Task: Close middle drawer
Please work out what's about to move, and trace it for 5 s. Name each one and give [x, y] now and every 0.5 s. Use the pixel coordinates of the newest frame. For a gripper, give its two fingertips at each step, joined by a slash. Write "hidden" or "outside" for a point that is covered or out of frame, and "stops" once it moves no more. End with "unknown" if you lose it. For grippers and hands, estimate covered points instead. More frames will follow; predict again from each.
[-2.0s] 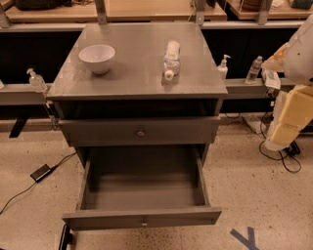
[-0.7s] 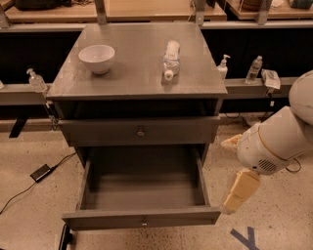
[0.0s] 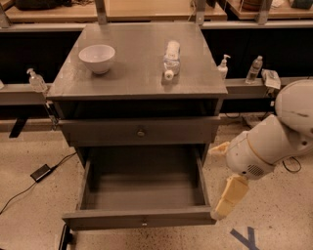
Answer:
robot gripper: [209, 152]/[214, 216] [183, 183]/[194, 240] [173, 204]/[187, 248] [172, 221]/[186, 248] [171, 238]/[185, 248] [170, 239]/[182, 248] [165, 244]/[174, 248] [160, 248]/[164, 248] [155, 248]/[156, 248] [154, 242]/[155, 245] [157, 231]/[157, 234]

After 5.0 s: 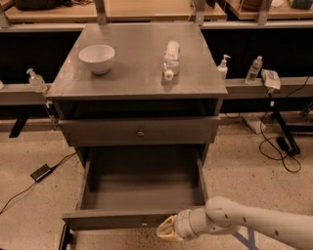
gray wooden drawer: [143, 188] [143, 185] [143, 183] [143, 179] [143, 176] [143, 172] [143, 170] [143, 167] [143, 166] [143, 164] [143, 163]
robot gripper: [157, 231]/[157, 234] [159, 225]/[160, 229] [161, 220]/[162, 223] [163, 213]/[164, 216] [163, 207]/[164, 210] [162, 202]/[163, 205] [160, 196]/[161, 199] [161, 190]/[162, 193] [161, 188]/[162, 191] [160, 182]/[161, 185] [159, 179]/[159, 182]

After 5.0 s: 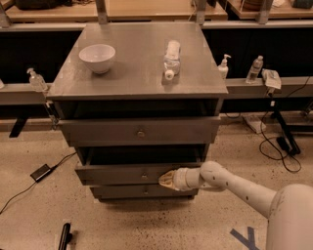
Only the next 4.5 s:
robot gripper: [159, 179]/[159, 182] [159, 176]/[159, 179] [159, 175]/[160, 178] [160, 174]/[161, 177] [161, 173]/[162, 176] [163, 171]/[164, 174] [164, 170]/[164, 173] [166, 173]/[166, 176] [166, 180]/[167, 183] [166, 185]/[167, 188]

